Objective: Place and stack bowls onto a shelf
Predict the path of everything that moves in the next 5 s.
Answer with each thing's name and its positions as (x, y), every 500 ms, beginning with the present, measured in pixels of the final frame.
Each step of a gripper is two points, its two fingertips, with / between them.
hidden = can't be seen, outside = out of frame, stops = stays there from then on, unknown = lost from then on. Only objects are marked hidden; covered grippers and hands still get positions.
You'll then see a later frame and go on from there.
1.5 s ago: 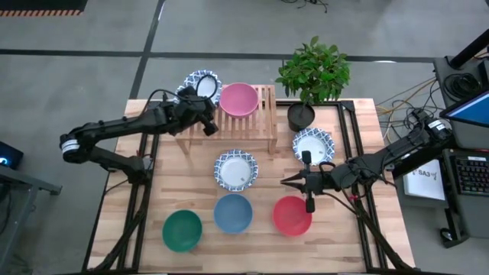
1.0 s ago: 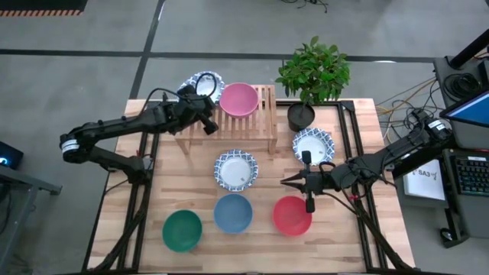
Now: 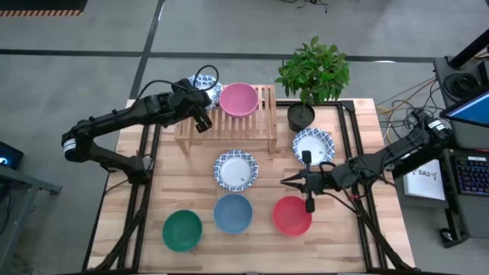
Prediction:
robot's left gripper: (206, 101)/(206, 101) (205, 98)/(208, 104) (204, 97)/(208, 107) (200, 104)/(200, 105) (198, 102)/(198, 102) (198, 109)/(198, 109) (197, 101)/(197, 101) (198, 104)/(198, 104) (202, 117)/(202, 117) (197, 140)/(197, 140) (197, 140)/(197, 140)
robot's right gripper: (280, 182)/(280, 182) (280, 182)/(280, 182) (280, 182)/(280, 182) (280, 182)/(280, 182) (280, 182)/(280, 182) (280, 182)/(280, 182) (280, 182)/(280, 182) (280, 182)/(280, 182) (278, 184)/(278, 184) (277, 175)/(277, 175) (298, 163)/(298, 163)

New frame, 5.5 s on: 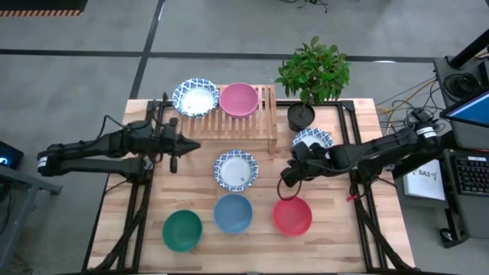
robot's left gripper: (200, 145)/(200, 145) (203, 147)/(203, 147) (206, 148)/(206, 148) (213, 148)/(213, 148) (212, 161)/(212, 161) (215, 166)/(215, 166) (215, 169)/(215, 169) (215, 171)/(215, 171) (214, 171)/(214, 171) (212, 171)/(212, 171) (206, 167)/(206, 167)
robot's right gripper: (287, 163)/(287, 163) (270, 167)/(271, 166) (261, 170)/(265, 167) (256, 172)/(260, 168) (248, 172)/(252, 167) (246, 171)/(250, 166) (247, 169)/(250, 164) (247, 170)/(250, 165) (245, 174)/(248, 169) (256, 173)/(260, 169) (274, 196)/(276, 190)

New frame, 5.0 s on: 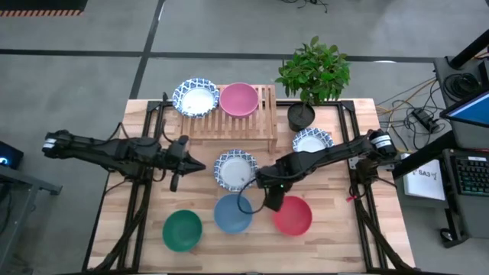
red bowl: (292, 215) (292, 215) (290, 217) (279, 217) (264, 202) (234, 146) (234, 88) (237, 91) (238, 94) stops
robot's left gripper: (206, 167)/(206, 167) (205, 167)/(205, 167) (205, 168)/(205, 168) (205, 168)/(205, 168) (199, 166)/(199, 166) (186, 155)/(186, 155) (175, 151)/(175, 151) (167, 150)/(167, 150) stops
robot's right gripper: (274, 196)/(276, 190) (284, 201)/(285, 196) (280, 202)/(281, 199) (282, 202)/(282, 201) (265, 185)/(265, 185) (238, 121)/(238, 121) (247, 81)/(247, 81) (250, 82)/(250, 82) (249, 81)/(252, 79) (240, 84)/(242, 81) (223, 110)/(223, 110)

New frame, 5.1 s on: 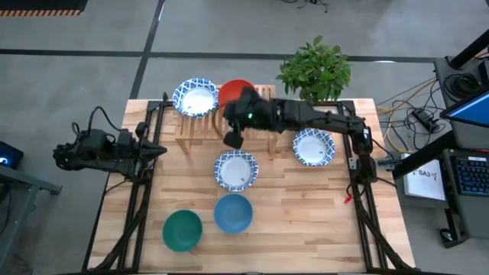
blue and white patterned bowl: (235, 170) (235, 170) (235, 170) (235, 170) (235, 170) (235, 170) (235, 170) (235, 170) (232, 171) (228, 171) (219, 171)
robot's left gripper: (167, 150)/(167, 150) (168, 150)/(168, 150) (168, 150)/(168, 150) (173, 154)/(173, 154) (187, 166)/(187, 166) (195, 170)/(195, 170) (198, 171)/(198, 171) (198, 170)/(198, 170) (198, 170)/(198, 170) (199, 167)/(199, 167) (200, 158)/(200, 162)
robot's right gripper: (224, 114)/(224, 114) (240, 104)/(240, 104) (252, 106)/(252, 106) (251, 112)/(251, 112) (252, 157)/(252, 157) (260, 169)/(260, 169) (261, 169)/(264, 167) (254, 165)/(259, 163) (245, 164)/(249, 162) (239, 159)/(240, 159) (229, 160)/(229, 160)

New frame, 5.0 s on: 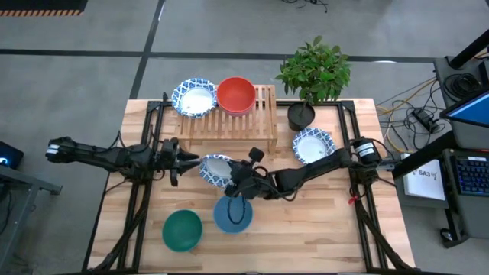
blue and white patterned bowl: (219, 171) (218, 170) (214, 170) (198, 143) (173, 95) (175, 76) (182, 68) (184, 76) (185, 83) (185, 90) (187, 93)
robot's left gripper: (200, 158)/(200, 162) (204, 160)/(204, 167) (203, 161)/(203, 161) (181, 132)/(181, 132) (143, 88)/(143, 88) (153, 74)/(153, 74) (160, 53)/(160, 53) (169, 67)/(169, 67) (172, 74)/(172, 74) (170, 72)/(173, 73) (166, 70)/(170, 72)
robot's right gripper: (229, 160)/(229, 160) (226, 160)/(226, 160) (224, 161)/(227, 157) (237, 157)/(242, 150) (244, 162)/(249, 155) (244, 161)/(249, 154) (244, 165)/(249, 158) stops

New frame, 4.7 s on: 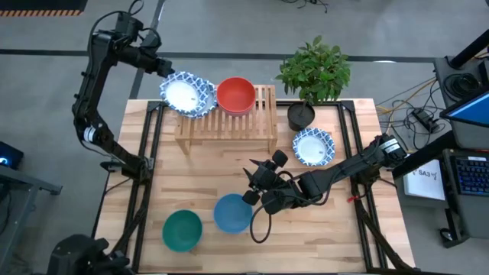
blue and white patterned bowl: (185, 92) (189, 94) (190, 95) (194, 97) stops
robot's left gripper: (170, 71)/(174, 73) (162, 74)/(165, 75) (166, 89)/(166, 89) (168, 94)/(168, 94) (176, 94)/(176, 94) (168, 117)/(168, 117) (165, 116)/(165, 116) (181, 128)/(181, 128) (187, 161)/(187, 161) (181, 183)/(181, 183) (184, 185)/(184, 185)
robot's right gripper: (244, 167)/(249, 160) (244, 167)/(249, 160) (244, 167)/(249, 160) (244, 167)/(249, 160) (244, 167)/(249, 160) (237, 179)/(241, 172) (235, 181)/(237, 173) (234, 185)/(236, 177) (232, 196)/(233, 188) (237, 198)/(238, 191) (237, 197)/(237, 197)

